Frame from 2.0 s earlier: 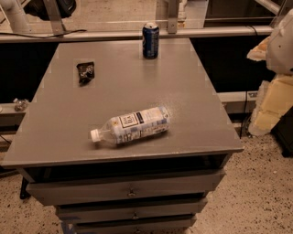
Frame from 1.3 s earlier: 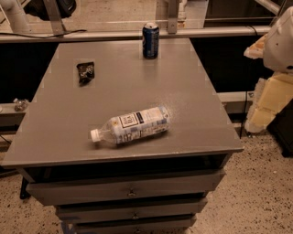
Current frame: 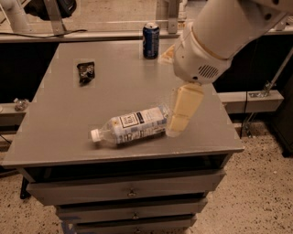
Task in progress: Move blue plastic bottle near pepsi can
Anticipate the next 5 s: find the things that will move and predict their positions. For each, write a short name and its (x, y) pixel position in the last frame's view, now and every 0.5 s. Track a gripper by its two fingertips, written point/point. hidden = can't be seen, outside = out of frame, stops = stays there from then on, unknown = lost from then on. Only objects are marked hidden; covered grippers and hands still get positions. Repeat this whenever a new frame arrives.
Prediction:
clear plastic bottle with blue label: (133, 126) (133, 126) (133, 126) (133, 126) (133, 126) (135, 123) (146, 116) (159, 100) (173, 86) (188, 73) (203, 58)
robot gripper: (172, 133)/(160, 59) (154, 141)/(144, 71) (147, 142)/(138, 83) (144, 141)/(138, 95) (142, 139)/(138, 108) (145, 137)/(143, 108) (155, 130)/(155, 101) (167, 115)/(168, 85) (179, 101)/(181, 73) (191, 87)/(195, 64) (202, 70)/(208, 51)

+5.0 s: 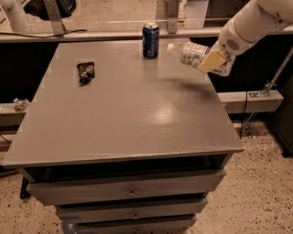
clear plastic bottle with blue label: (203, 58) (209, 48) (205, 43) (194, 45) (184, 48) (177, 48) (175, 49) (176, 51) stops
robot gripper: (202, 70)/(208, 51) (205, 59)/(211, 41) (200, 53)/(205, 36) (188, 54)/(194, 37) (178, 55)/(184, 39) (171, 56)/(177, 40) (169, 57)/(175, 40) (167, 58)/(176, 39) (159, 59)/(178, 33) (167, 58)/(188, 28) (184, 63)/(208, 30)

